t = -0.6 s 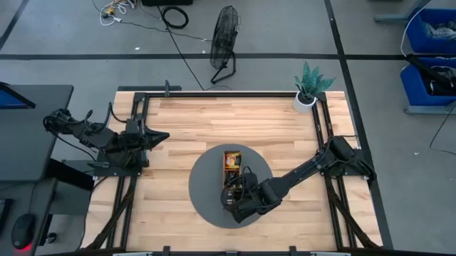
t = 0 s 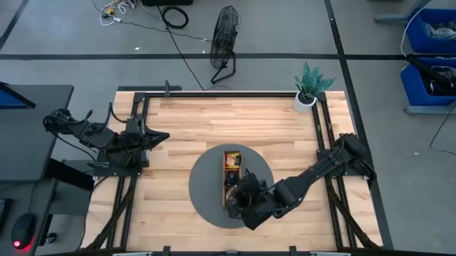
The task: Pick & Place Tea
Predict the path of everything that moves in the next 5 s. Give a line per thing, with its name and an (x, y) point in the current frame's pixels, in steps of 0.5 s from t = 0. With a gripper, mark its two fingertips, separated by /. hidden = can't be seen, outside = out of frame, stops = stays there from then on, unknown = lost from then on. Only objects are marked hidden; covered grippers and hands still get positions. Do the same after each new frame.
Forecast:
robot's left gripper: (170, 135)/(170, 135) (175, 147)/(175, 147) (182, 162)/(182, 162) (183, 161)/(183, 161) (184, 155)/(184, 155) (186, 142)/(186, 143) (176, 135)/(176, 135) (167, 132)/(167, 132) (168, 134)/(168, 134) (172, 138)/(172, 138) (178, 141)/(178, 141)
robot's right gripper: (231, 193)/(233, 192) (207, 198)/(207, 197) (213, 189)/(213, 189) (243, 175)/(243, 175) (258, 160)/(258, 160) (265, 149)/(265, 149) (273, 147)/(273, 147) (282, 144)/(282, 144) stops

